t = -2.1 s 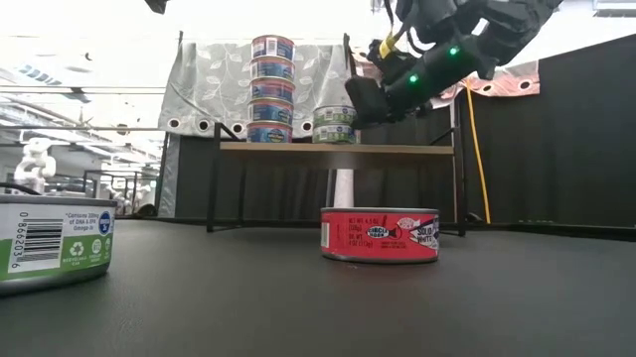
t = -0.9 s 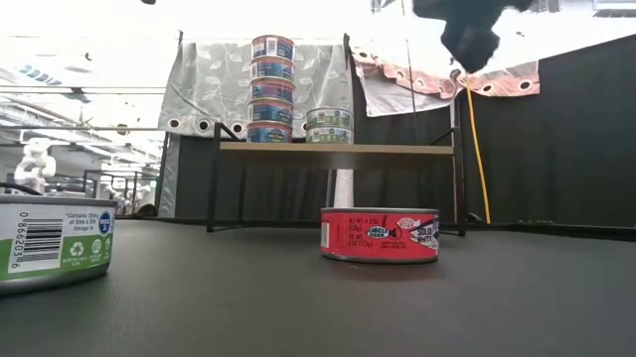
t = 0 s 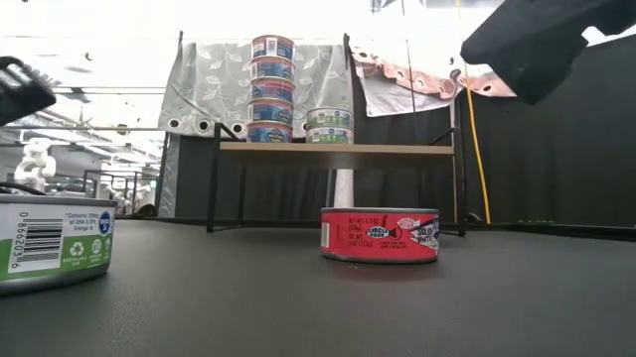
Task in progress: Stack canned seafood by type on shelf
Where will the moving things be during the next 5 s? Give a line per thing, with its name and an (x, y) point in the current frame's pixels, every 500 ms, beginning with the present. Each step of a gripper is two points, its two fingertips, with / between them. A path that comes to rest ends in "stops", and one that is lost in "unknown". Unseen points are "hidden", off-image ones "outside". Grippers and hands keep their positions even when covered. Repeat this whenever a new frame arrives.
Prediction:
green and white tuna can: (42, 244) (42, 244) (42, 244) (42, 244) (42, 244) (8, 174) hidden hidden hidden hidden hidden
right gripper: (528, 102)/(535, 103) (526, 96)/(533, 96) (523, 94)/(530, 94) (524, 95)/(531, 95) (524, 95)/(531, 95) (525, 94)/(532, 94) (529, 93)/(536, 93) (529, 89)/(536, 89) (528, 85)/(535, 85) stops

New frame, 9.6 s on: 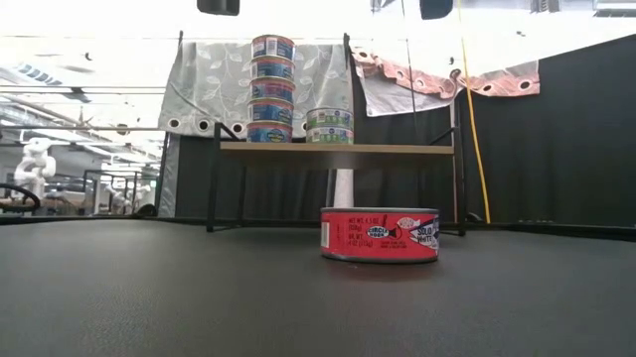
green and white tuna can: hidden hidden hidden hidden hidden (338, 49) (338, 66) (335, 86) (333, 92) stops
left gripper: outside outside outside outside outside (232, 47)/(240, 20) (239, 32)/(248, 12) (248, 25)/(257, 11) stops
right gripper: outside outside outside outside outside (332, 50)/(337, 34) (334, 66)/(336, 50) (332, 83)/(333, 69) (327, 91)/(330, 75) (323, 95)/(328, 78) (319, 99)/(326, 80)

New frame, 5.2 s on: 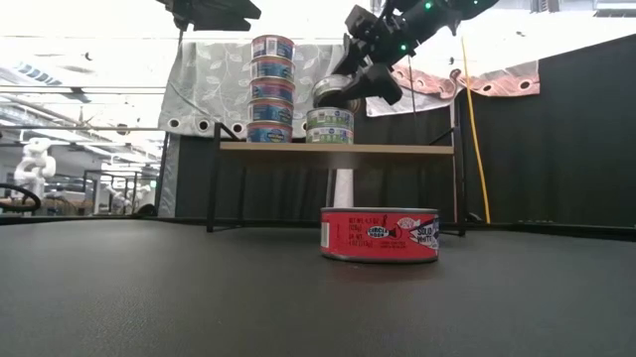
red tuna can: (380, 235) (380, 235) (380, 235) (380, 235) (380, 235) (380, 235) (380, 235) (380, 235) (381, 233) (397, 222) (450, 201)
left gripper: (250, 26)/(260, 14) (252, 25)/(261, 12) (252, 25)/(261, 11) (252, 25)/(261, 11) outside outside outside (240, 39)/(245, 34) (241, 41)/(246, 36) (239, 44)/(244, 39) (238, 47)/(243, 42)
right gripper: (318, 100)/(325, 81) (317, 100)/(324, 82) (325, 94)/(325, 79) (329, 90)/(329, 78) (376, 61)/(378, 56) (402, 104)/(404, 100) (420, 165)/(423, 162) (428, 203)/(432, 200) (426, 205)/(431, 203) (445, 217)/(448, 214) (491, 250)/(488, 246)

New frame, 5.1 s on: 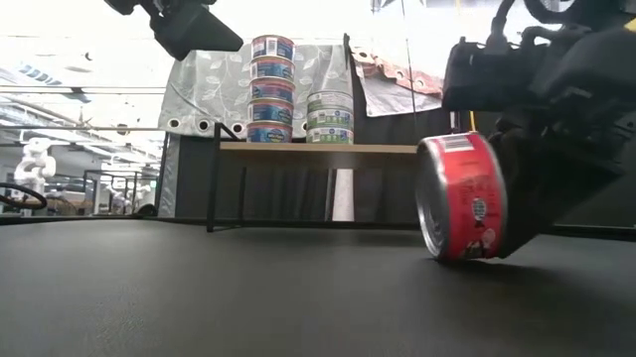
left gripper: (237, 48)/(242, 43) (236, 47)/(241, 41) (235, 46)/(240, 40) (231, 44)/(236, 38) (222, 40)/(227, 34) (212, 36)/(218, 30) (204, 35)/(210, 29) (196, 36)/(201, 30) (202, 38)/(207, 31) (211, 39)/(216, 33) (219, 34)/(224, 28)
right gripper: (500, 257)/(496, 252) outside outside outside outside (425, 167)/(527, 183) (436, 176)/(521, 185) (454, 192)/(511, 188) outside outside outside

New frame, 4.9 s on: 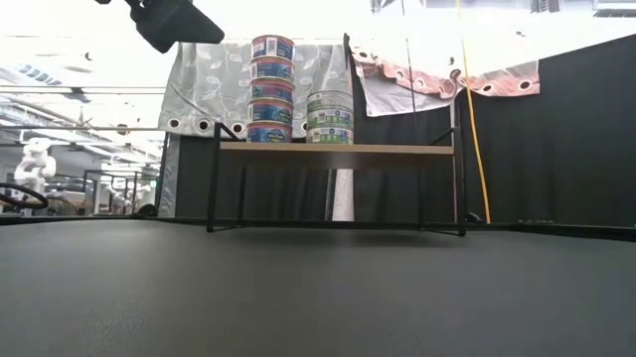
red tuna can: hidden (379, 30) (395, 77) (403, 120) (400, 133) (398, 137) stops
left gripper: (219, 41)/(224, 35) (223, 17)/(227, 11) (227, 10)/(231, 3) (230, 11)/(234, 4) (232, 13)/(236, 6) (231, 13)/(235, 7) (231, 13)/(235, 6) outside outside (225, 55)/(227, 50) (202, 67)/(204, 62)
right gripper: outside (384, 27)/(376, 12) (398, 77)/(392, 61) (406, 123)/(402, 107) (403, 139)/(400, 120) (398, 137)/(397, 120) (443, 68)/(440, 47) (507, 80)/(474, 66) (499, 87)/(479, 78) (480, 88)/(477, 82) (479, 91)/(476, 85)

